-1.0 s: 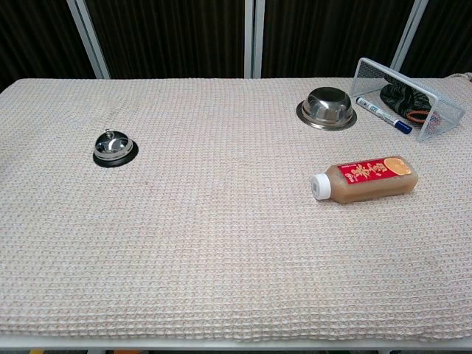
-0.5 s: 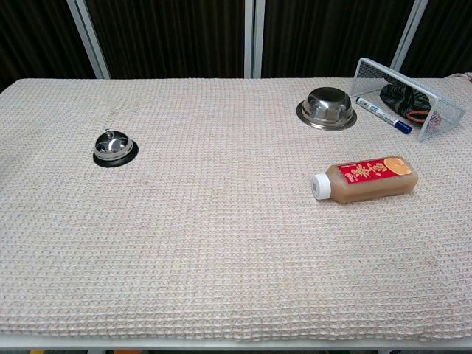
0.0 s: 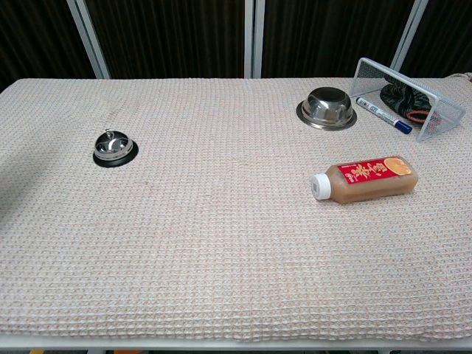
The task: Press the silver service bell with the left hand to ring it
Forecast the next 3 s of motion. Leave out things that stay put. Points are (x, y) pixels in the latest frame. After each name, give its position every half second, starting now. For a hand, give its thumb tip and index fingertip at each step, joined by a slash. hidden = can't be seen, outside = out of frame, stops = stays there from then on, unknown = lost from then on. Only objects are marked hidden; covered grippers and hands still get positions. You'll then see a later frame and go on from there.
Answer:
left robot hand: outside (117, 170)/(119, 110) (123, 181)/(123, 126) (129, 178)/(126, 126) (132, 169)/(127, 116) (132, 176)/(128, 125) (100, 146)/(89, 89)

